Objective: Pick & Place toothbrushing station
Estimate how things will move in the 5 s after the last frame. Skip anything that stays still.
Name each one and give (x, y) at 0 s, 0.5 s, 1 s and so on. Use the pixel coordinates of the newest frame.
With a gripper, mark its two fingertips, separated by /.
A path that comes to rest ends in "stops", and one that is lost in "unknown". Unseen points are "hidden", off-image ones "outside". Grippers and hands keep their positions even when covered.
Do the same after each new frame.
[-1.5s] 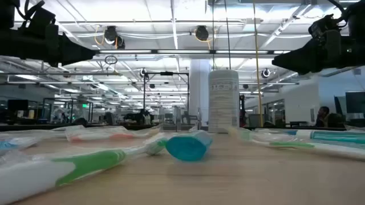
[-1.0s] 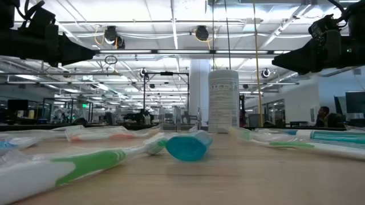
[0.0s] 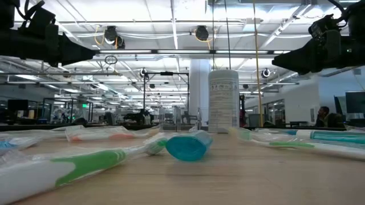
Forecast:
green and white wrapped toothbrush: (30, 134) (30, 134) (30, 134) (30, 134) (30, 134) (30, 134) (31, 134) (32, 134) (41, 126) (82, 87) (122, 47)
robot's left gripper: (95, 56)/(97, 53) (95, 56)/(97, 52) (87, 64)/(89, 59) (76, 76)/(77, 71) (49, 116)/(55, 114) (50, 130)/(56, 129) (51, 134)/(57, 132) (69, 128)/(73, 127) (55, 137)/(61, 136) (78, 129)/(78, 129) (141, 36)/(141, 35)
robot's right gripper: (276, 62)/(274, 65) (275, 65)/(274, 64) (277, 69)/(275, 71) (277, 70)/(275, 73) (277, 70)/(275, 73) (276, 66)/(274, 67) (276, 65)/(274, 67) (277, 69)/(275, 70) stops

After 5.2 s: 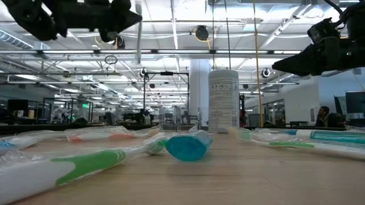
green and white wrapped toothbrush: (139, 31) (161, 60) (172, 87) (168, 102) (167, 102) stops
robot's left gripper: (142, 18)/(143, 18) (166, 50)/(166, 50) (178, 76)/(178, 76) (173, 81)/(174, 81) (164, 81)/(170, 81) (152, 74)/(156, 71) (110, 95)/(112, 91) outside outside outside outside

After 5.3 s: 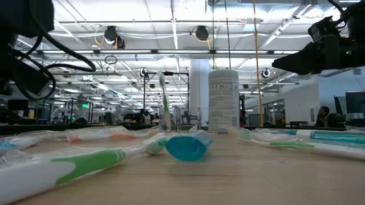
small teal toothpaste tube: hidden (99, 81) (182, 47) (189, 74) (182, 87) (184, 96) (182, 107) (184, 117) stops
robot's left gripper: outside (121, 72)/(121, 70) (185, 37)/(188, 35) (191, 74)/(195, 72) (183, 75)/(187, 74) (185, 87)/(189, 86) (182, 95)/(188, 94) (181, 95)/(188, 94) (178, 66)/(183, 65) (169, 46)/(173, 44) (188, 83)/(192, 83)

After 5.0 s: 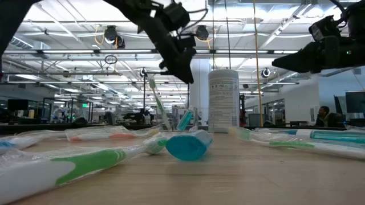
robot's left gripper: (188, 83)/(192, 83) (187, 105)/(191, 106) (190, 107)/(194, 107) (189, 110)/(193, 111) (191, 107)/(193, 107) (192, 106)/(194, 106) (192, 106)/(197, 105) (191, 109)/(196, 109) (194, 109)/(197, 109) (195, 106)/(197, 106) (196, 103)/(199, 103)

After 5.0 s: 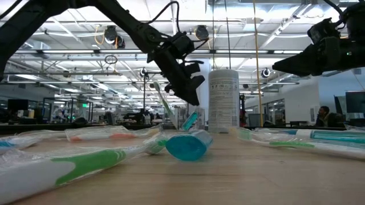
pink and white wrapped toothbrush: (265, 133) (265, 133) (265, 133) (265, 133) (265, 133) (265, 133) (265, 133) (265, 133) (262, 133) (252, 124) (232, 104)
robot's left gripper: (196, 103)/(199, 103) (196, 97)/(200, 99) (197, 100)/(201, 101) (189, 108)/(193, 109) (174, 72)/(177, 73) (136, 39)/(138, 37) (120, 57)/(122, 54) (127, 48)/(130, 46) (126, 54)/(128, 53) (129, 62)/(131, 61) (129, 55)/(131, 53)
robot's right gripper: (277, 68)/(275, 70) (277, 68)/(275, 70) (277, 68)/(275, 70) (277, 68)/(275, 70) (275, 55)/(273, 58) (276, 34)/(275, 40) (268, 39)/(268, 47) (230, 78)/(233, 83) (230, 130)/(235, 132) (232, 133)/(233, 133) (196, 51)/(196, 51)

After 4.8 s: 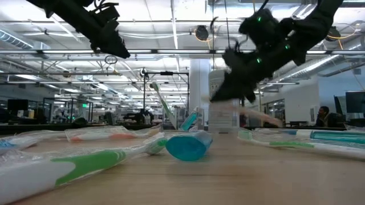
pink and white wrapped toothbrush: (242, 110) (217, 94) (198, 87) (200, 99) (202, 102) (204, 106) (206, 110) stops
robot's left gripper: (128, 57)/(130, 56) (130, 54)/(132, 53) (129, 55)/(132, 53) (129, 55)/(131, 53) (129, 55)/(131, 53) (129, 56)/(131, 54) (126, 61)/(127, 58) (110, 89)/(112, 85) (96, 121)/(99, 120) (101, 133)/(104, 133) (103, 136)/(104, 136)
robot's right gripper: (211, 97)/(211, 97) (197, 42)/(197, 42) (191, 69)/(191, 69) (195, 82)/(195, 82) (198, 85)/(201, 84) (199, 83)/(206, 79) (203, 86)/(209, 84) (210, 91)/(215, 89) (214, 96)/(218, 93) stops

